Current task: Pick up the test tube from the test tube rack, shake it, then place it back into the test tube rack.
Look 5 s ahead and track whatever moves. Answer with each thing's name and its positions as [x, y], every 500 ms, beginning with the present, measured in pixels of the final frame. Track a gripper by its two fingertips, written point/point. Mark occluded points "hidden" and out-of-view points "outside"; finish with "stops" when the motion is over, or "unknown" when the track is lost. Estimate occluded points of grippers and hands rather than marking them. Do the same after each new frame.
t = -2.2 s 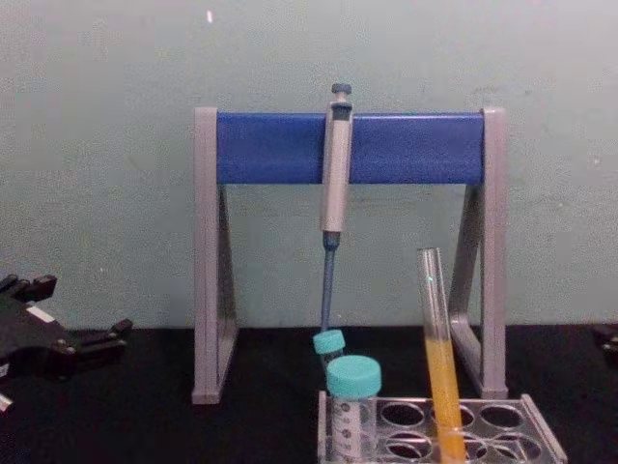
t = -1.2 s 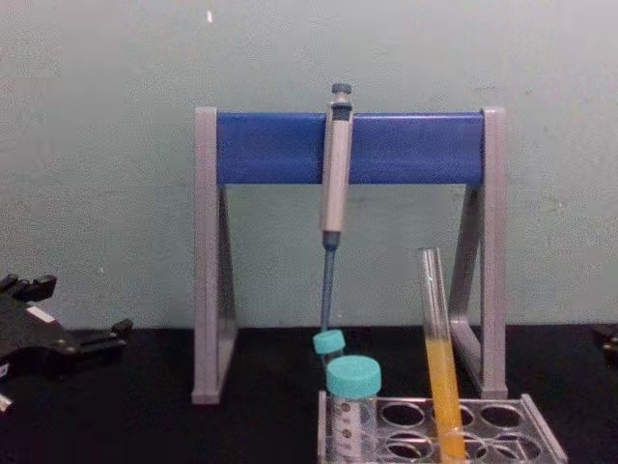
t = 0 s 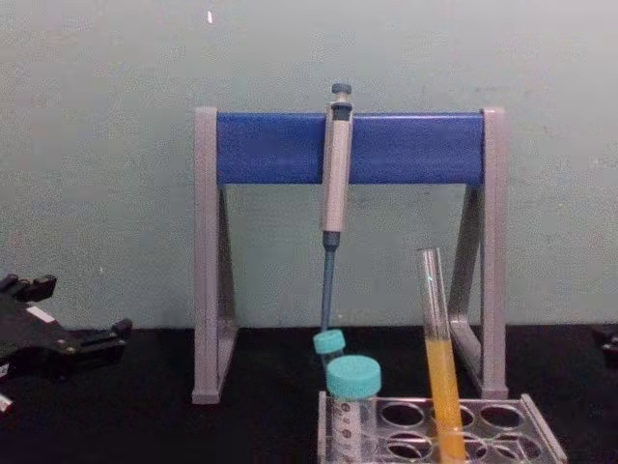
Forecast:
robot's right gripper: [603, 333]/outside [602, 333]/outside [593, 341]/outside [536, 364]/[596, 326] [456, 362]/[511, 323] [411, 350]/[467, 316] [396, 355]/[452, 325] [391, 353]/[448, 323] [398, 349]/[441, 326] [414, 341]/[431, 332] [415, 339]/[429, 332]

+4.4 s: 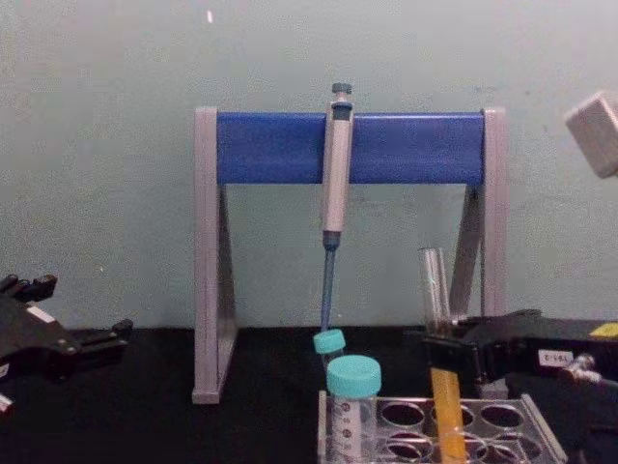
glass test tube with orange liquid: [443, 362] [447, 361] [445, 355] [458, 302] [462, 245] [456, 213] [453, 231] [450, 250] [464, 253] [482, 252] [500, 251]
robot's right gripper: [411, 342]/[432, 331] [416, 340]/[430, 333] [413, 332]/[427, 325] [428, 301]/[442, 292] [435, 198]/[450, 191] [421, 178]/[436, 172] [467, 191]/[483, 184] [432, 228]/[447, 220] [408, 185]/[424, 179] [438, 182]/[454, 177] [479, 210]/[495, 203]

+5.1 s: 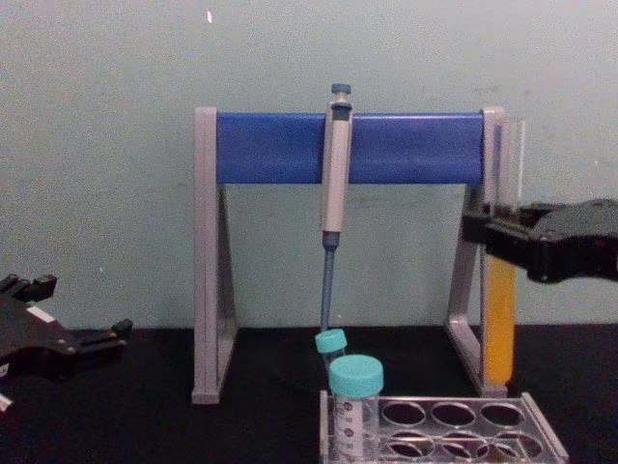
glass test tube with orange liquid: [504, 251] [446, 254] [460, 216] [479, 216] [492, 237] [467, 247] [446, 227] [461, 226] stops
robot's right gripper: [472, 224]/[487, 216] [406, 218]/[421, 213] [438, 187]/[455, 182] [451, 191]/[467, 186] [481, 208]/[497, 201] [415, 227]/[430, 219] [432, 197]/[448, 191] [444, 199]/[461, 194] [440, 199]/[457, 194] stops

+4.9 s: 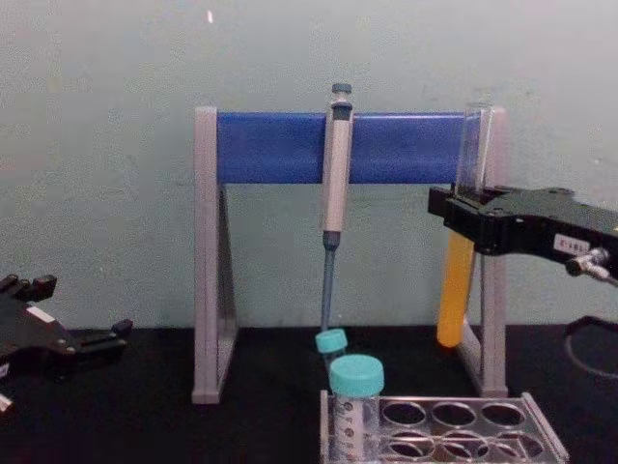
glass test tube with orange liquid: [463, 225] [463, 227] [466, 236] [469, 263] [469, 286] [467, 306] [464, 323] [460, 339] [456, 355] [452, 361] [448, 362]
robot's right gripper: [437, 198]/[454, 193] [437, 198]/[454, 193] [438, 199]/[454, 194] [440, 233]/[457, 227] [440, 256]/[456, 250] [438, 276]/[454, 270] [434, 299]/[450, 292] [431, 321]/[447, 314] [426, 334]/[442, 327] [425, 340]/[441, 332] [414, 341]/[447, 326]

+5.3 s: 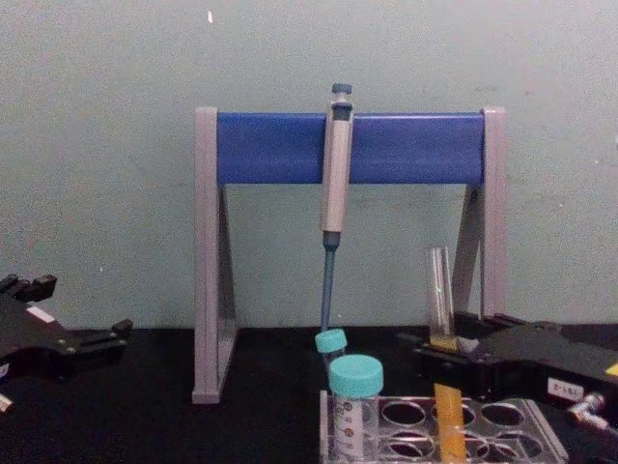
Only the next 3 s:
robot's right gripper: [404, 345]/[455, 322] [398, 349]/[464, 318] [486, 323]/[555, 296] [571, 361]/outside [561, 406]/outside stops

